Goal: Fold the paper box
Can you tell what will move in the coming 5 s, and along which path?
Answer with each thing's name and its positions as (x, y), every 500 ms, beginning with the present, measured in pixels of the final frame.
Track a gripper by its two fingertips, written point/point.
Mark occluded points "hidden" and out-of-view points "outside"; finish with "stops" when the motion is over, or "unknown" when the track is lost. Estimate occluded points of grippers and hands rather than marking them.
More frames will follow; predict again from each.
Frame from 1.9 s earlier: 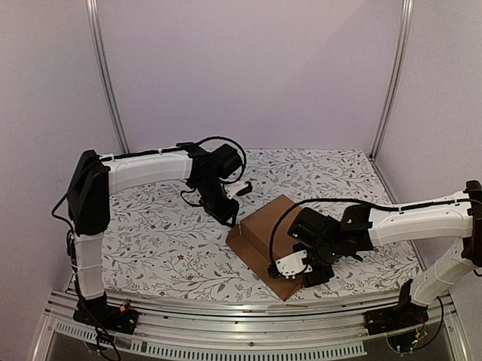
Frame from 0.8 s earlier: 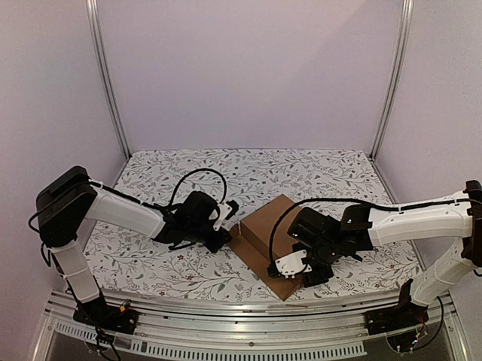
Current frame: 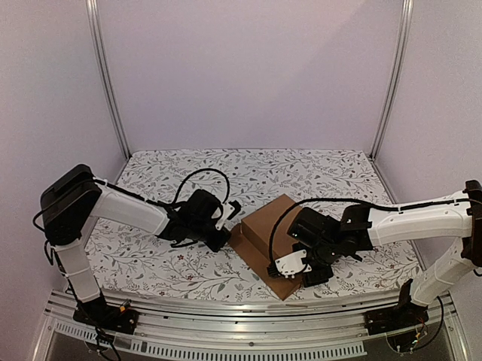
robot's right gripper: (302, 283)/(296, 260) (302, 283)/(296, 260) (301, 283)/(295, 261) (301, 283)/(294, 261) (300, 284)/(293, 261) (299, 284)/(292, 262) (297, 284)/(291, 262) (297, 284)/(291, 261) (297, 286)/(290, 262) (299, 291)/(292, 261) (300, 295)/(290, 266)

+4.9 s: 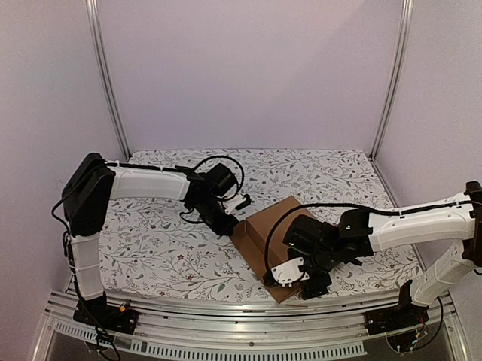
robot's right gripper: (300, 294)/(291, 265) (298, 292)/(289, 266) (295, 286)/(289, 265) stops

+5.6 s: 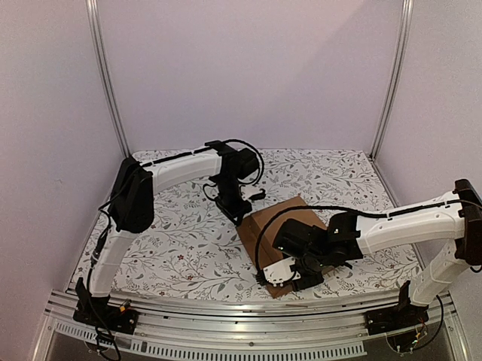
brown cardboard box: (288, 246) (289, 246) (291, 246) (294, 246) (293, 246) (292, 247) (292, 247) (293, 250) (292, 250) (288, 253) (275, 253)
robot's left gripper: (239, 226)/(239, 226) (240, 225)/(240, 225) (242, 224)/(242, 224) (247, 220)/(247, 221) (245, 223)/(245, 224) (245, 216)/(250, 222) (225, 219)/(234, 228) (240, 214)/(249, 222) (244, 218)/(250, 224) (236, 230)/(239, 234) (221, 236)/(224, 240)
robot's right gripper: (293, 285)/(287, 265) (293, 285)/(287, 265) (294, 285)/(287, 265) (293, 286)/(286, 266) (292, 286)/(286, 267) (291, 286)/(285, 267) (291, 287)/(284, 266) (303, 288)/(295, 262) (326, 226)/(333, 208) (311, 235)/(318, 228) (294, 229)/(300, 222)

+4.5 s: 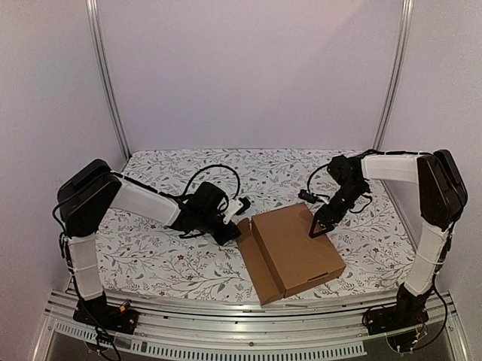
brown cardboard box: (288, 253) (275, 253) (270, 250) stops
robot's left gripper: (236, 230)/(239, 234) (221, 236)/(224, 240) (207, 235)/(213, 241) (210, 238)/(214, 242) (213, 241)/(215, 243) stops
robot's right gripper: (311, 235)/(318, 228) (294, 229)/(300, 222) (299, 222)/(302, 206) (309, 286)/(295, 260) (298, 292)/(286, 266) (295, 292)/(283, 267) (289, 291)/(281, 269) (285, 284)/(280, 267) stops

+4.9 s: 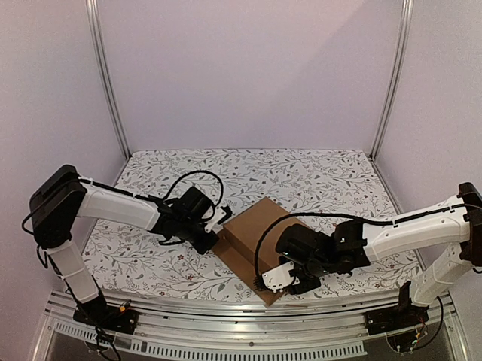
robot's left gripper: (215, 243)/(215, 243) (215, 242)/(215, 242) (216, 241)/(216, 241) (217, 238)/(217, 238) (217, 237)/(217, 237) (217, 235)/(217, 235) (217, 234)/(217, 234) (220, 232)/(220, 232) (222, 231)/(222, 232) (224, 230)/(224, 230) (226, 229)/(226, 229)

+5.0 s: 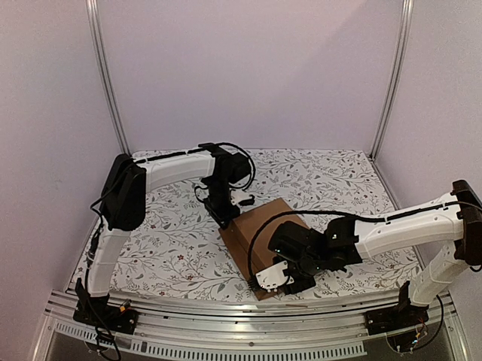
robot's left gripper: (225, 229)/(225, 229) (229, 227)/(229, 227) (231, 222)/(232, 223) (233, 224)/(235, 226) (233, 220)/(239, 226) (200, 236)/(207, 244) (211, 252)/(217, 259) (212, 250)/(218, 258) (214, 224)/(220, 231) (222, 227)/(225, 231) (226, 230)/(226, 230)
robot's right gripper: (281, 288)/(275, 271) (279, 291)/(272, 275) (278, 291)/(271, 275) (278, 292)/(271, 275) (277, 292)/(270, 275) (278, 292)/(271, 275) (291, 281)/(284, 260) (295, 276)/(289, 254) (295, 272)/(291, 251) (293, 280)/(287, 258) (289, 292)/(281, 270)

